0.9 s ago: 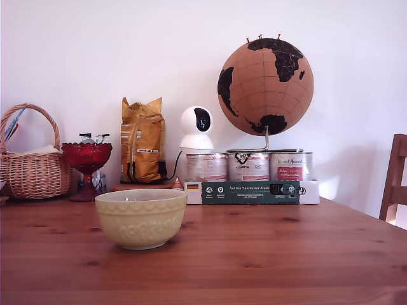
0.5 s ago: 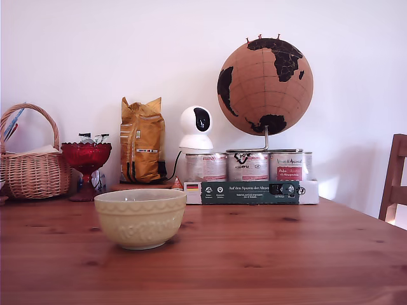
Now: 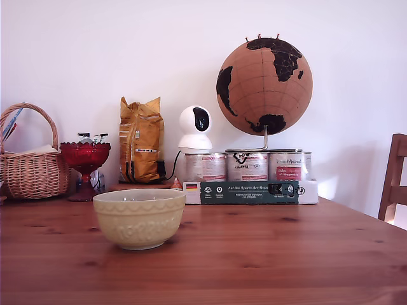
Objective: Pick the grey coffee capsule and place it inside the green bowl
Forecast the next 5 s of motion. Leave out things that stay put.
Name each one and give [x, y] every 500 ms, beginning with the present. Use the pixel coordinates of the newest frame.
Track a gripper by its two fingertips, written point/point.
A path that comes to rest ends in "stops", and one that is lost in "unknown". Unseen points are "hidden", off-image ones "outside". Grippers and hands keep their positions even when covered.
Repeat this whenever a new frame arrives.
grey coffee capsule: hidden hidden hidden hidden hidden hidden [102, 163] [128, 171] hidden hidden hidden
gripper: outside outside outside outside outside/[2, 232] outside/[15, 226] [103, 172]/[119, 163] [130, 180]/[148, 173] [128, 187]/[150, 181] [118, 131]/[121, 131] [59, 84]/[59, 84]

